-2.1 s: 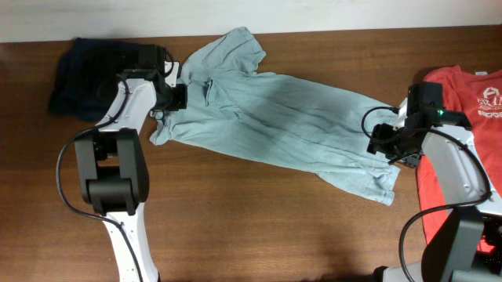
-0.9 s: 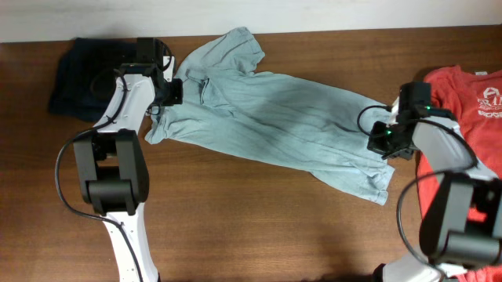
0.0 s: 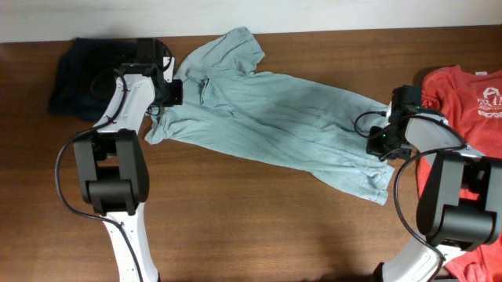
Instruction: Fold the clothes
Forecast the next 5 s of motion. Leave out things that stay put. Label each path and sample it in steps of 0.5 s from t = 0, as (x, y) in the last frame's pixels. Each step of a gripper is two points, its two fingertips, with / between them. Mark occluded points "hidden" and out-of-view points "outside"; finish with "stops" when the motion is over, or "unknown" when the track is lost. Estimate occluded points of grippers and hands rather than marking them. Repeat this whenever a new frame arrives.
robot's left gripper: (171, 98)/(171, 98) (166, 94)/(166, 94) (163, 94)/(163, 94) (159, 95)/(159, 95) (140, 89)/(169, 89) (152, 102)/(180, 101) (150, 115)/(179, 113) stops
robot's right gripper: (377, 153)/(378, 153) (378, 152)/(378, 152) (378, 152)/(378, 152) (378, 152)/(378, 152) (377, 151)/(380, 152) (381, 137)/(398, 142) (372, 155)/(389, 160) (324, 143)/(347, 138) (323, 140)/(331, 136) (317, 150)/(325, 145) (322, 146)/(322, 145)

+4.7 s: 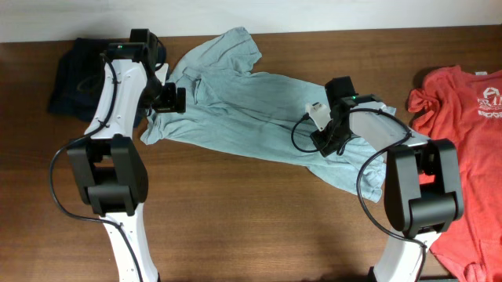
robot's right gripper: (321, 147)/(321, 147) (323, 133)/(323, 133) (319, 134)/(328, 128) (348, 154)/(361, 149) (353, 167)/(366, 163) (360, 166)/(364, 165) (367, 152)/(370, 151) (368, 137)/(371, 136) (373, 134)/(389, 128) (354, 126)/(364, 125) (340, 153)/(340, 153)

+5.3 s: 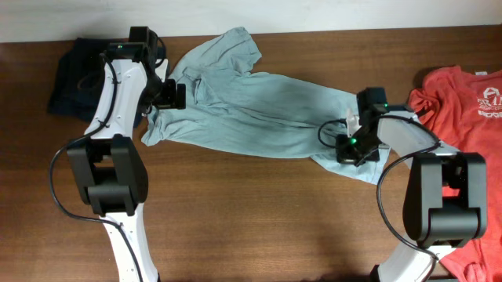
light blue t-shirt: (274, 114) (280, 118) (283, 120) (283, 121) (278, 127) stops
robot's left gripper: (147, 108)/(182, 106) (148, 106)/(183, 103) (183, 118)/(187, 118) (190, 137)/(190, 137) (184, 159)/(184, 159) (173, 127)/(196, 124) (170, 44)/(204, 43) (183, 27)/(214, 28) (193, 28)/(221, 29) (199, 52)/(224, 53) (201, 54)/(220, 55)
robot's right gripper: (342, 162)/(342, 162) (363, 171)/(364, 171) (374, 168)/(374, 168) (374, 169)/(374, 169) (375, 177)/(375, 177) (370, 138)/(390, 141) (377, 97)/(411, 100) (390, 86)/(421, 91) (377, 98)/(403, 103) stops

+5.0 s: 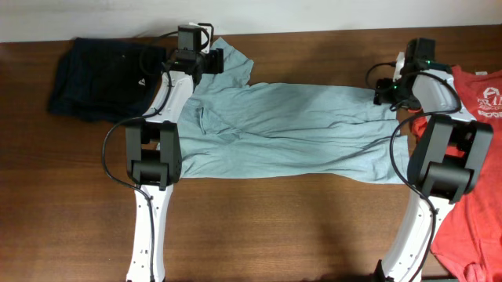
light blue t-shirt: (277, 128) (277, 128) (277, 128) (277, 128) (277, 128) (277, 128) (278, 129) (278, 130) (281, 132) (282, 137) (282, 143)
robot's left gripper: (201, 54)/(220, 55) (208, 56)/(212, 56) (206, 51)/(207, 51) (202, 41)/(209, 43) (204, 55)/(212, 56) (207, 53)/(207, 53) (205, 62)/(205, 62) (199, 49)/(199, 49) (191, 68)/(191, 68) (177, 81)/(177, 81) (177, 98)/(177, 98)
robot's right gripper: (377, 99)/(401, 103) (382, 98)/(396, 100) (389, 96)/(390, 97) (389, 96)/(390, 96) (389, 95)/(390, 95) (389, 95)/(390, 95) (389, 99)/(389, 99) (384, 91)/(384, 91) (388, 93)/(388, 93) (397, 110)/(397, 110) (403, 118)/(403, 118)

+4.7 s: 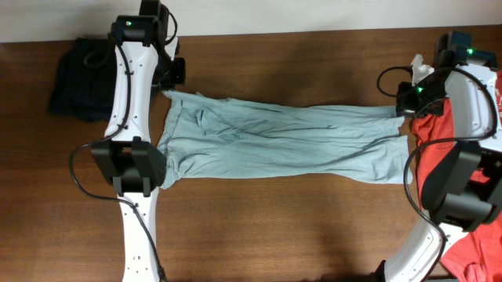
light blue t-shirt: (282, 140) (282, 145) (282, 148) (282, 152) stops
robot's left gripper: (175, 89)/(175, 89) (180, 98)/(180, 98) (179, 112)/(179, 112) (173, 146)/(173, 146) (159, 156)/(159, 156) (160, 157)/(160, 157) (160, 156)/(160, 156) (154, 156)/(164, 155) (147, 111)/(161, 108) (184, 131)/(184, 131) (186, 147)/(186, 147)
robot's right gripper: (398, 113)/(399, 113) (405, 126)/(405, 126) (404, 140)/(404, 140) (410, 155)/(410, 155) (413, 161)/(413, 161) (413, 159)/(413, 159) (413, 159)/(413, 159) (397, 159)/(423, 169) (387, 135)/(412, 144) (368, 149)/(368, 149) (356, 163)/(356, 163)

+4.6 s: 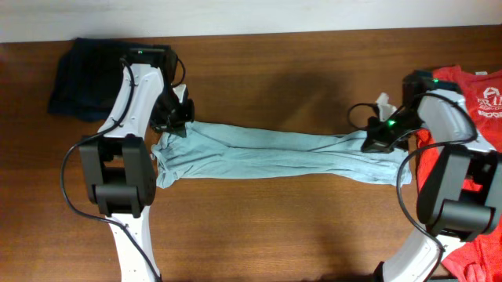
light blue t-shirt: (283, 154) (284, 153) (285, 153) (285, 153) (285, 153) (285, 153) (285, 154) (287, 149) (274, 149) (264, 150) (257, 151)
robot's left gripper: (186, 135)/(186, 135) (186, 146)/(186, 146) (182, 146)/(182, 146) (176, 146)/(177, 146) (165, 147)/(187, 144) (165, 147)/(187, 144) (166, 144)/(188, 140) (161, 91)/(188, 87) (134, 88)/(161, 81) (119, 90)/(147, 82) (120, 91)/(147, 83)
robot's right gripper: (361, 150)/(362, 150) (358, 167)/(358, 167) (372, 163)/(372, 163) (386, 138)/(404, 144) (399, 135)/(423, 146) (389, 138)/(405, 146) (390, 148)/(390, 148) (403, 127)/(403, 128) (369, 114)/(369, 114) (317, 123)/(317, 123) (286, 127)/(288, 127)

